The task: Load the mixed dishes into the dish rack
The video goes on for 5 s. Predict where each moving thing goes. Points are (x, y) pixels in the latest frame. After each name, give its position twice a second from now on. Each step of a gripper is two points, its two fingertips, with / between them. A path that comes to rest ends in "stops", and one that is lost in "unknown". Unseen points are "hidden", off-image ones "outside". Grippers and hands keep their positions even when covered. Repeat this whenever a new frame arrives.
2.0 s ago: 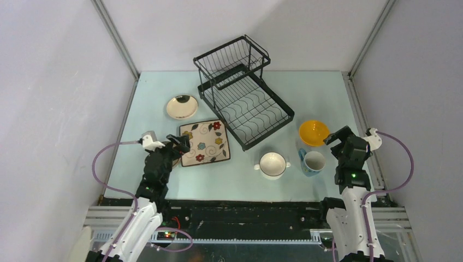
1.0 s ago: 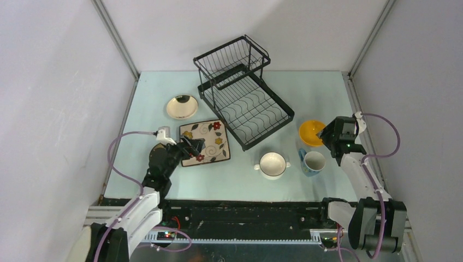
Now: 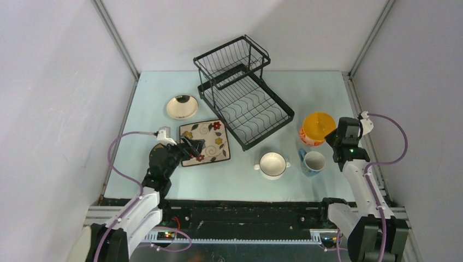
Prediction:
orange bowl: (319, 126) (312, 132) stops
blue mug: (313, 162) (313, 162) (313, 162) (313, 162) (312, 156) (292, 132) (261, 117) (248, 120) (243, 120) (241, 121) (236, 117)
robot's left gripper: (190, 143)/(203, 140) (190, 142)/(203, 139) (190, 142)/(204, 139) (190, 143)/(204, 139) (190, 145)/(204, 141) (208, 142)/(215, 136) (234, 128)/(228, 115) (243, 128)/(234, 117) (245, 130)/(243, 126) (249, 133)/(246, 127) (245, 130)/(245, 129)
robot's right gripper: (331, 136)/(331, 136) (321, 134)/(332, 145) (324, 147)/(335, 157) (312, 160)/(323, 169) (322, 164)/(322, 164) (305, 132)/(305, 132) (271, 109)/(271, 109) (256, 107)/(256, 107) (251, 106)/(251, 106) (250, 106)/(250, 106) (253, 108)/(261, 92)

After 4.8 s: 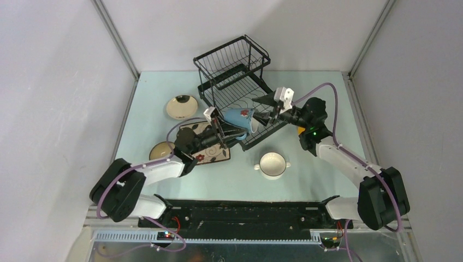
blue mug: (239, 121) (232, 111) (241, 113) (245, 112) (247, 110) (247, 110) (247, 110) (247, 110) (247, 106) (245, 95) (242, 81)
robot's left gripper: (249, 132)/(248, 131) (238, 124)/(239, 124) (239, 120)/(241, 120) (245, 119)/(246, 119) (240, 121)/(251, 124) (223, 116)/(243, 119) (195, 134)/(215, 132) (183, 141)/(201, 136) (182, 147)/(199, 141) stops
robot's right gripper: (247, 111)/(252, 99) (268, 98)/(281, 88) (285, 101)/(302, 99) (288, 111)/(305, 111) (292, 116)/(309, 118) (290, 119)/(306, 122) (266, 123)/(281, 125) (249, 113)/(261, 116) (246, 111)/(252, 113) (244, 94)/(249, 97) (243, 80)/(247, 84)

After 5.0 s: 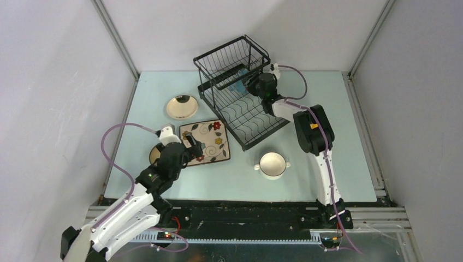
brown bowl: (166, 156) (166, 156) (166, 156) (166, 156) (166, 156) (166, 156) (166, 156) (166, 155) (166, 157) (166, 156) (171, 142)
robot's left gripper: (180, 148)/(199, 142) (180, 148)/(198, 142) (181, 149)/(199, 142) (184, 148)/(202, 143) (163, 154)/(178, 142) (146, 165)/(159, 148) (153, 172)/(163, 156) (159, 173)/(164, 163) (159, 170)/(159, 170) (160, 169)/(160, 169) (164, 156)/(164, 156)
robot's right gripper: (243, 80)/(247, 83) (242, 80)/(246, 84) (261, 84)/(267, 88) (272, 111)/(284, 116) (259, 127)/(276, 126) (250, 138)/(267, 134) (251, 137)/(269, 133) (252, 137)/(269, 133) (252, 136)/(270, 133) (252, 136)/(270, 133) (256, 134)/(273, 132)

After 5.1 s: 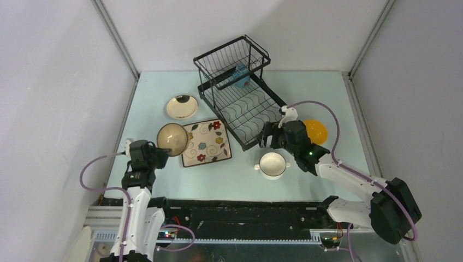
brown bowl: (172, 139) (200, 131) (213, 130) (213, 130) (214, 129) (228, 120) (243, 110) (259, 99) (260, 92) (257, 88) (257, 88)
robot's left gripper: (169, 150)/(169, 150) (200, 137)/(200, 137) (211, 136)/(211, 136) (211, 136)/(211, 136) (212, 136)/(213, 136) (219, 132)/(221, 128) (217, 130)/(224, 121) (212, 133)/(221, 125) (210, 134)/(219, 127) stops
robot's right gripper: (257, 136)/(274, 134) (249, 134)/(264, 129) (223, 144)/(236, 137) (213, 137)/(225, 131) (214, 133)/(225, 130) (228, 123)/(239, 122) (257, 109)/(269, 111) (260, 99)/(272, 94) (259, 100)/(270, 90) (255, 96)/(265, 86) (259, 91)/(273, 83)

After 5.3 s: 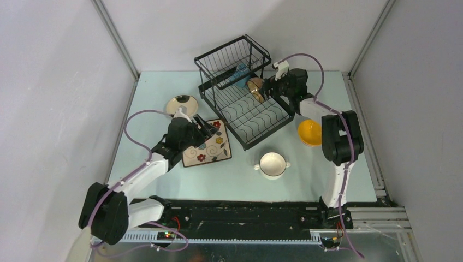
square floral plate: (205, 143) (205, 143) (205, 143) (205, 142) (200, 142) (196, 143) (196, 144) (195, 146) stops
robot's left gripper: (208, 136)/(217, 129) (188, 140)/(198, 132) (178, 159)/(187, 149) (183, 154)/(190, 147) (188, 151)/(188, 151) (179, 156)/(179, 156) (179, 158)/(179, 158) (181, 159)/(181, 159) (180, 161)/(180, 161) (183, 161)/(183, 161) (183, 161)/(183, 161)
robot's right gripper: (260, 90)/(274, 82) (268, 93)/(287, 94) (276, 134)/(295, 134) (258, 152)/(276, 148) (243, 159)/(259, 156) (232, 156)/(248, 157) (229, 159)/(245, 163) (208, 170)/(222, 180) (204, 163)/(216, 174) (198, 156)/(209, 169) (194, 151)/(202, 164)

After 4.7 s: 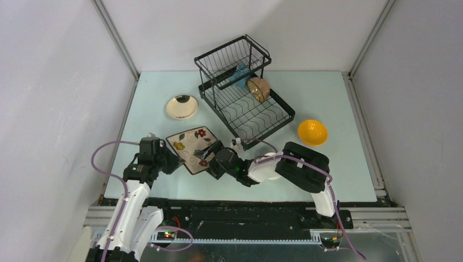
brown bowl: (258, 89) (258, 89) (258, 89) (258, 89) (258, 89) (258, 89) (258, 89) (258, 89) (258, 89) (258, 92) (260, 100)
square floral plate: (194, 150) (193, 147) (194, 150) (192, 151) (190, 152) (210, 142) (248, 120) (282, 104) (310, 90) (302, 77) (281, 51)
black wire dish rack: (243, 93) (243, 93) (243, 93) (243, 93) (243, 93) (243, 93) (243, 93) (243, 93) (243, 93) (242, 95) (243, 103)
robot's left gripper: (184, 161)/(184, 161) (183, 161)/(183, 161) (176, 162)/(182, 156) (164, 152)/(174, 145) (160, 143)/(174, 137) (161, 141)/(174, 135) (185, 143)/(200, 133) (215, 127)/(230, 117) (226, 130)/(238, 120) (233, 133)/(233, 133) (231, 142)/(231, 142)
robot's right gripper: (195, 154)/(205, 167) (196, 154)/(200, 160) (197, 156)/(198, 157) (197, 156)/(198, 157) (197, 156)/(199, 157) (216, 148)/(218, 147) (290, 111)/(293, 111) (315, 109)/(317, 110) (314, 98)/(316, 98) (307, 85)/(309, 85) (290, 57)/(293, 56)

